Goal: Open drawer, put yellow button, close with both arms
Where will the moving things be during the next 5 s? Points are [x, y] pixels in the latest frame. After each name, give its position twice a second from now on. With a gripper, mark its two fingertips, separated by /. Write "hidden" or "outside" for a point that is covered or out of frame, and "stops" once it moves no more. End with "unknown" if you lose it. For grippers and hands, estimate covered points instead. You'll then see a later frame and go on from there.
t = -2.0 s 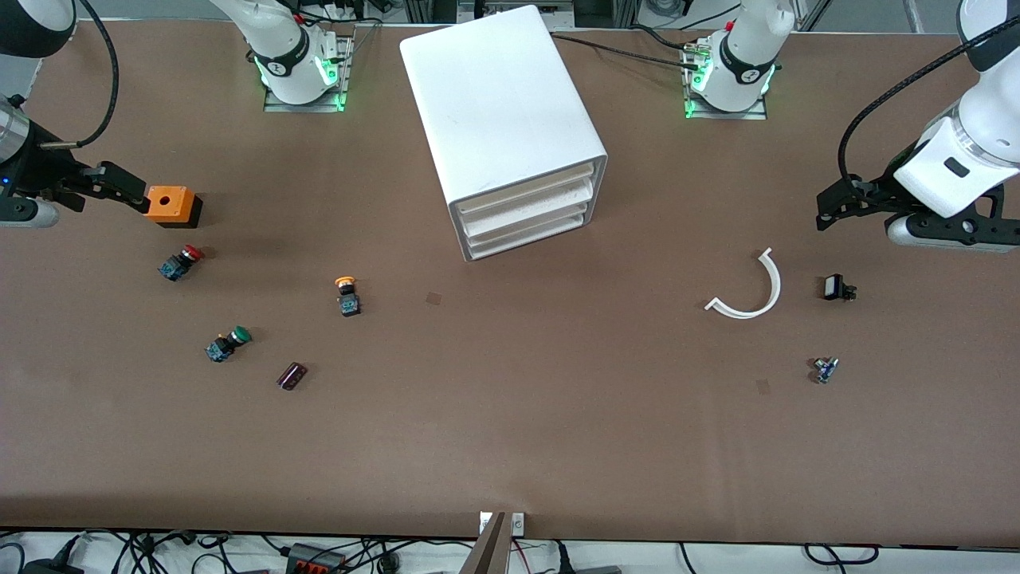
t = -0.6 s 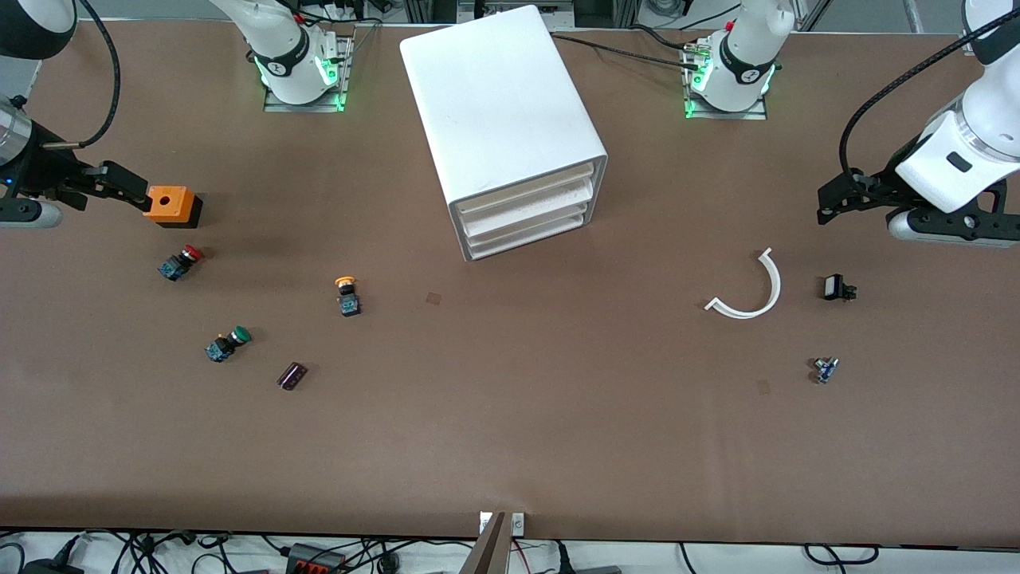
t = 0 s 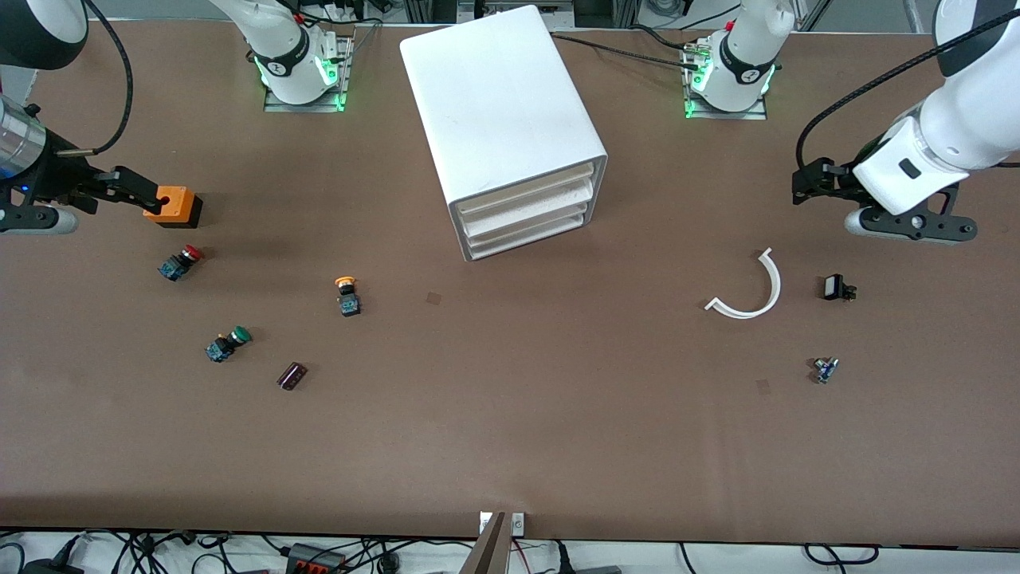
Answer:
white drawer: [516, 140] [516, 140] [516, 140] [516, 140] [516, 140] [516, 140] [516, 140] [519, 149] [527, 180] [535, 211] [540, 228]
robot's left gripper: [796, 198]/[857, 205] [781, 154]/[835, 171] [686, 170]/[716, 195] [611, 198]/[621, 223] [576, 196]/[579, 212] [565, 183]/[566, 197] [557, 168]/[556, 180] [556, 173]/[556, 176] [563, 195]/[563, 198] [575, 240]/[576, 242] [585, 262]/[585, 269]
robot's right gripper: [98, 209]/[157, 209] [117, 216]/[175, 215] [150, 233]/[206, 229] [207, 263]/[259, 256] [247, 280]/[294, 271] [295, 294]/[339, 284] [315, 295]/[356, 284] [323, 297]/[363, 286] [329, 296]/[361, 287] [334, 297]/[360, 290] [337, 305]/[355, 300]

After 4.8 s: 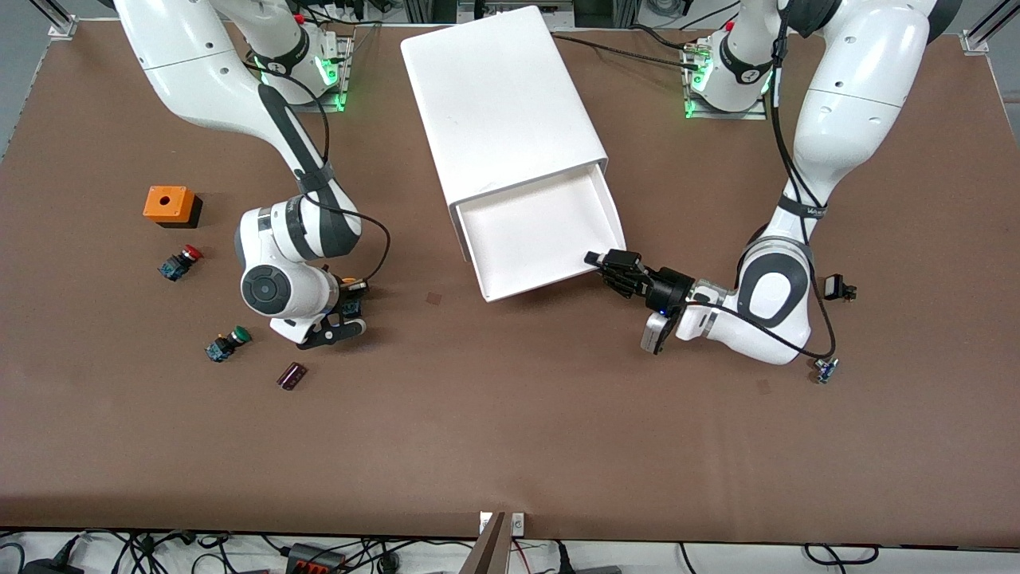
yellow push button: [347, 297] [335, 307] [338, 293] [400, 257] [481, 239] [521, 243] [533, 243] stops
robot's left gripper: [584, 256]/[584, 259] [591, 267]/[593, 283] [618, 281]/[634, 296] [671, 288]/[712, 308] [740, 317]/[794, 337] [775, 326]/[837, 332] [787, 284]/[848, 289] [771, 289]/[829, 287] [768, 289]/[826, 287] [743, 289]/[799, 286] [650, 319]/[700, 309]
robot's right gripper: [339, 298]/[356, 293] [323, 309]/[342, 304] [315, 294]/[337, 295] [390, 251]/[410, 262] [479, 226]/[494, 242] [526, 231]/[536, 248] [536, 234]/[543, 253] [540, 231]/[546, 250] [532, 222]/[545, 259] [501, 224]/[519, 270] [394, 237]/[418, 285]

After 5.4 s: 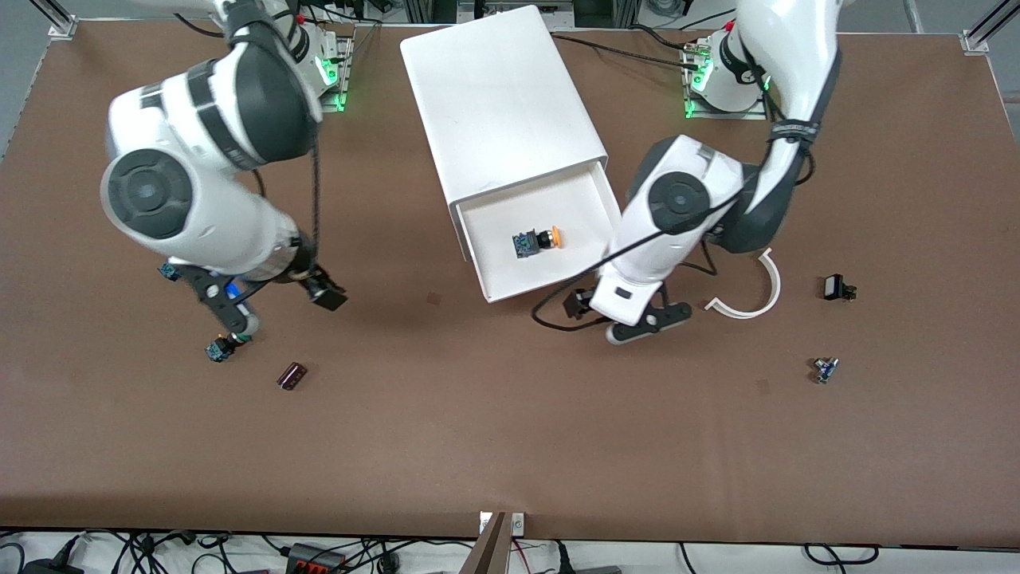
white drawer: [540, 228] [539, 223] [530, 190] [518, 146] stops
robot's left gripper: [577, 314]/[622, 299] [554, 305]/[598, 288] [530, 260]/[575, 248] [515, 220]/[561, 210] [513, 212]/[558, 203] [513, 208]/[558, 199] [537, 246]/[585, 235] [642, 297]/[695, 291] [727, 269]/[790, 267] [824, 211]/[889, 216] [843, 216]/[907, 225]
robot's right gripper: [299, 251]/[335, 293] [195, 280]/[240, 311] [140, 282]/[189, 308] [58, 261]/[112, 277] [14, 240]/[77, 248] [29, 239]/[93, 245] [50, 215]/[111, 221] [59, 207]/[120, 212] stops

